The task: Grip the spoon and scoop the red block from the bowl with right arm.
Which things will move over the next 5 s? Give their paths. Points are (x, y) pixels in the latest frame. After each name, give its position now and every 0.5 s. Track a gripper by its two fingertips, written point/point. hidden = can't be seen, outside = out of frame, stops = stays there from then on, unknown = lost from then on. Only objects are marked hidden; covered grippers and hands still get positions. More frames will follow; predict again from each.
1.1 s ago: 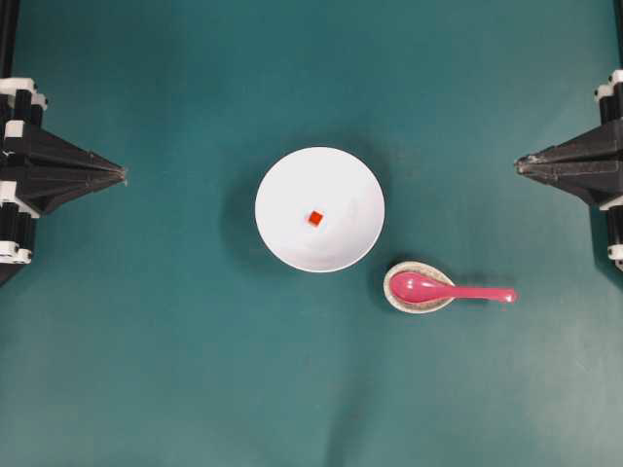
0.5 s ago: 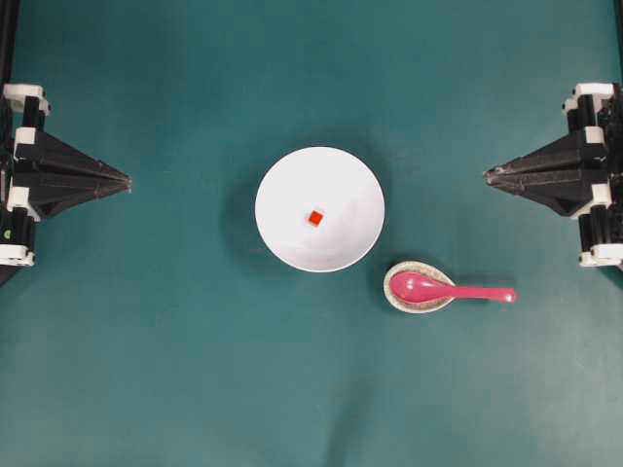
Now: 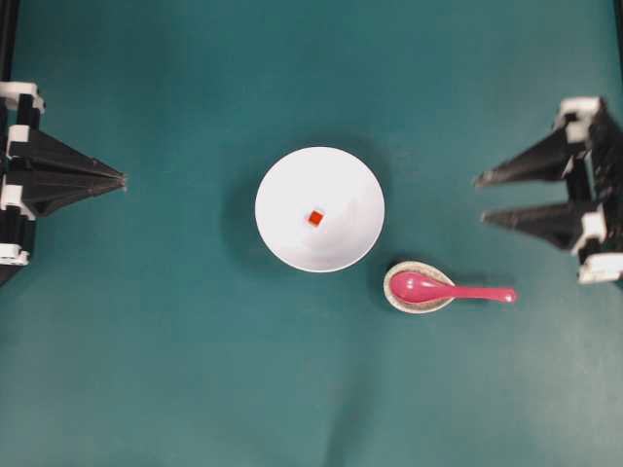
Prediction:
pink spoon: (451, 290) (450, 290) (448, 291) (445, 283) (422, 256) (400, 235) (379, 217) (361, 206) (356, 211) (350, 218) (333, 207)
small red block: (315, 218) (315, 218) (315, 218) (315, 218) (315, 218) (313, 216) (310, 213) (307, 216) (307, 220) (300, 214) (284, 203)
robot's left gripper: (108, 179)/(107, 189) (80, 154)/(80, 164) (82, 154)/(81, 164) (82, 153)/(82, 163) (83, 153)/(82, 163) (88, 157)/(87, 167) stops
robot's right gripper: (494, 239)/(483, 173) (490, 312)/(479, 261) (478, 315)/(477, 267) (480, 310)/(479, 267) (473, 304)/(472, 272) (412, 251)/(418, 224) (380, 236)/(389, 210) (377, 217)/(387, 189) (370, 233)/(378, 203) (366, 236)/(373, 206) (338, 223)/(346, 193)

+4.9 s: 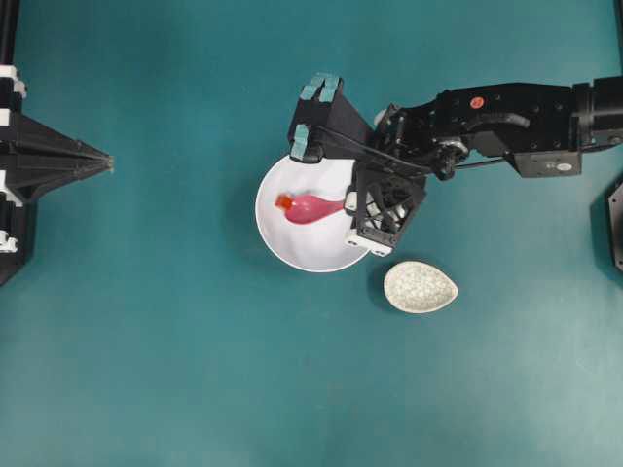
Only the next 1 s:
small red block: (283, 202) (286, 205) (297, 193)
robot's right gripper: (346, 226)/(353, 196) (337, 224)/(345, 194) (368, 228)/(375, 197)

